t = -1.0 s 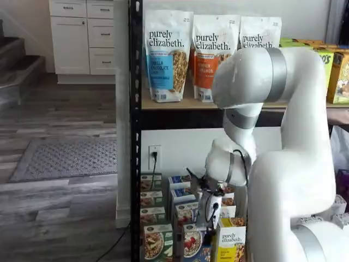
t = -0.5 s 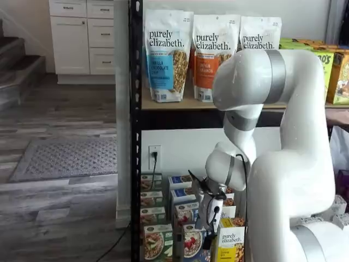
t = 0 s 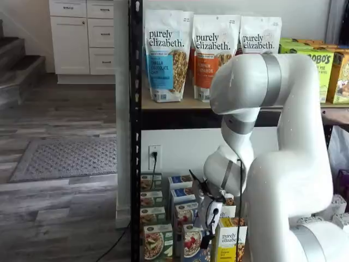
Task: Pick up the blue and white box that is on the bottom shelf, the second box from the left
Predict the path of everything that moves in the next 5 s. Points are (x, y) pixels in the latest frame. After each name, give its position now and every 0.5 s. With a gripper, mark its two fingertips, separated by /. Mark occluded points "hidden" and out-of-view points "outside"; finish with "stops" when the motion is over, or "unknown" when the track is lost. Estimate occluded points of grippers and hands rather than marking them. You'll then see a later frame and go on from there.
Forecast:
robot gripper: (203, 248)/(200, 239) (202, 245)/(199, 236) (201, 242)/(198, 233) (201, 240)/(198, 231) (201, 240)/(198, 231) (201, 242)/(198, 233) (202, 245)/(199, 236) (201, 246)/(199, 238) (200, 247)/(199, 240) stops

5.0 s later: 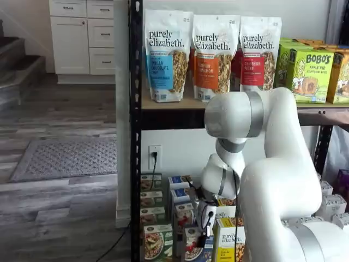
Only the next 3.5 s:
blue and white oatmeal box: (198, 249) (198, 249) (200, 251) (202, 255) (203, 257) (205, 255) (207, 250) (208, 248)
robot gripper: (201, 247)/(199, 241) (201, 248)/(200, 241) (202, 250)/(201, 243) (204, 253)/(203, 246) (206, 255)/(204, 249) (207, 253)/(205, 247) (209, 249)/(207, 242) (210, 246)/(208, 239)

